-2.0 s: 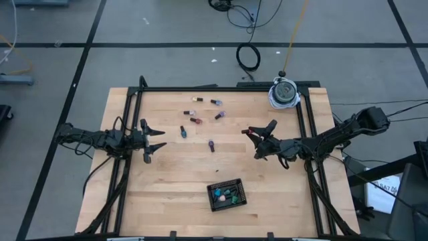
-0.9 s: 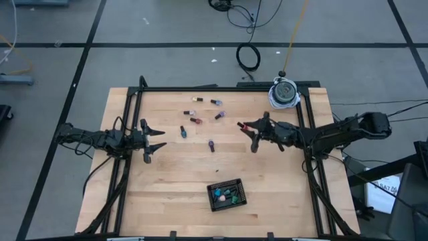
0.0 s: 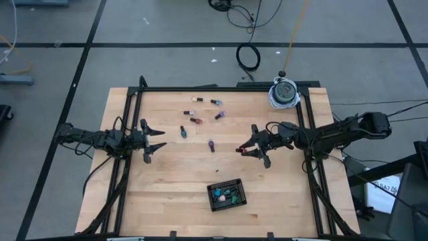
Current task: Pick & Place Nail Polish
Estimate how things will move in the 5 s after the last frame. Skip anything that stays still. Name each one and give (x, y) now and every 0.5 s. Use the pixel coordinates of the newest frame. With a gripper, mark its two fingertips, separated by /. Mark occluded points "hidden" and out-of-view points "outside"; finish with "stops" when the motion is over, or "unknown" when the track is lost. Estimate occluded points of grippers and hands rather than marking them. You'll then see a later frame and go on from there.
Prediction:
hot pink nail polish bottle: (241, 150) (241, 161) (234, 179) (226, 195) (228, 196) (229, 197) (228, 199) stops
robot's left gripper: (166, 133)/(167, 143) (166, 133)/(167, 143) (166, 133)/(167, 143) (166, 133)/(167, 143) (166, 133)/(167, 143) (166, 133)/(167, 143) (166, 133)/(167, 143) (166, 133)/(167, 143) (166, 133)/(167, 143) (164, 130)/(165, 139) (160, 118)/(164, 125)
robot's right gripper: (240, 153)/(239, 149) (241, 159)/(239, 154) (235, 183)/(233, 178) (224, 204)/(222, 199) (227, 201)/(225, 196) (228, 200)/(227, 195) (229, 202)/(226, 193) (235, 195)/(232, 186) (253, 176)/(250, 167) (262, 169)/(258, 161) (261, 168)/(258, 161)

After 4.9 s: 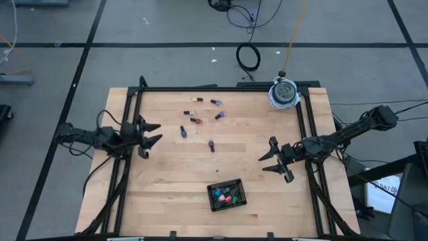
robot's left gripper: (162, 124)/(163, 133) (177, 122)/(183, 127) (177, 126)/(185, 127) (177, 125)/(185, 126) (180, 121)/(187, 126) (178, 119)/(181, 127) (178, 126)/(180, 134) (180, 127)/(181, 135) (180, 130)/(183, 137) (179, 131)/(182, 138) (180, 137)/(181, 139)
robot's right gripper: (261, 169)/(258, 161) (256, 149)/(256, 141) (255, 151)/(255, 142) stops

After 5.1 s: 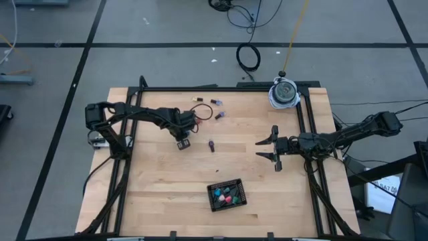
blue nail polish bottle: hidden hidden (211, 164) (203, 180) (192, 199) (191, 199) (195, 185) (195, 167) (190, 146) (192, 142) (201, 164)
robot's left gripper: (181, 137)/(181, 139) (195, 137)/(196, 139) (212, 160)/(211, 161) (199, 196)/(198, 198) (191, 207)/(190, 209) (199, 199)/(198, 201) (199, 191)/(199, 193) (186, 151)/(187, 152) (195, 133)/(196, 135) (178, 129)/(179, 130) (200, 151)/(201, 153)

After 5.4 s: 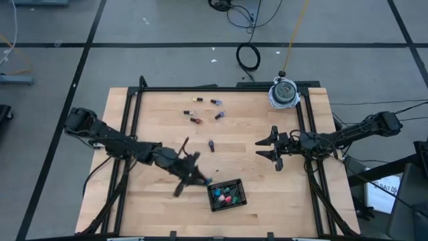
blue nail polish bottle: (208, 181) (173, 220) (191, 206) (196, 169) (196, 161) (209, 175) hidden hidden (223, 190) stops
robot's left gripper: (207, 186)/(207, 187) (174, 224)/(172, 225) (191, 217)/(190, 218) (198, 160)/(199, 162) (188, 148)/(190, 149) (208, 180)/(208, 182) (223, 191)/(223, 193) (223, 188)/(224, 192) (224, 186)/(224, 195) (203, 133)/(208, 145) (194, 109)/(199, 117)

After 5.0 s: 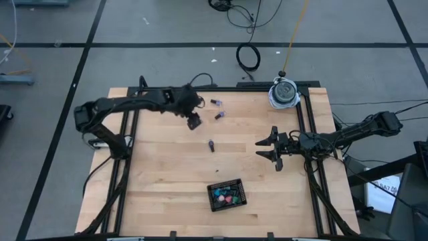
coral red nail polish bottle: hidden (196, 120) (196, 120) (196, 121) (197, 123) (202, 139) (207, 164) (190, 204) (175, 226) (181, 221) (189, 179)
robot's left gripper: (194, 109)/(199, 117) (191, 113)/(193, 122) (193, 117)/(194, 126) (193, 122)/(193, 128) (194, 125)/(195, 127) (204, 130)/(204, 131) (212, 158)/(211, 160) (189, 211)/(187, 213) (174, 229)/(172, 231) (189, 222)/(188, 224) (201, 163)/(201, 165)

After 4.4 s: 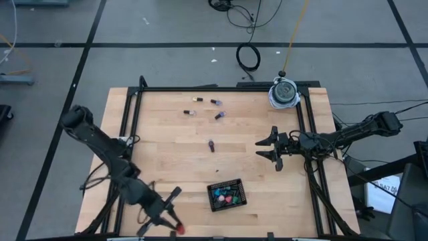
coral red nail polish bottle: (180, 229) (187, 187) (195, 146) (195, 126) (194, 115) (200, 128) (198, 163) (179, 200) (182, 220) (175, 234) (189, 221)
robot's left gripper: (183, 229)/(181, 231) (203, 173)/(203, 175) (196, 141)/(196, 142) (188, 118)/(188, 120) (190, 114)/(191, 115) (204, 127)/(204, 128) (201, 167)/(200, 169) (177, 206)/(175, 207) (183, 225)/(181, 227) (174, 238)/(172, 240) (200, 210)/(199, 212)

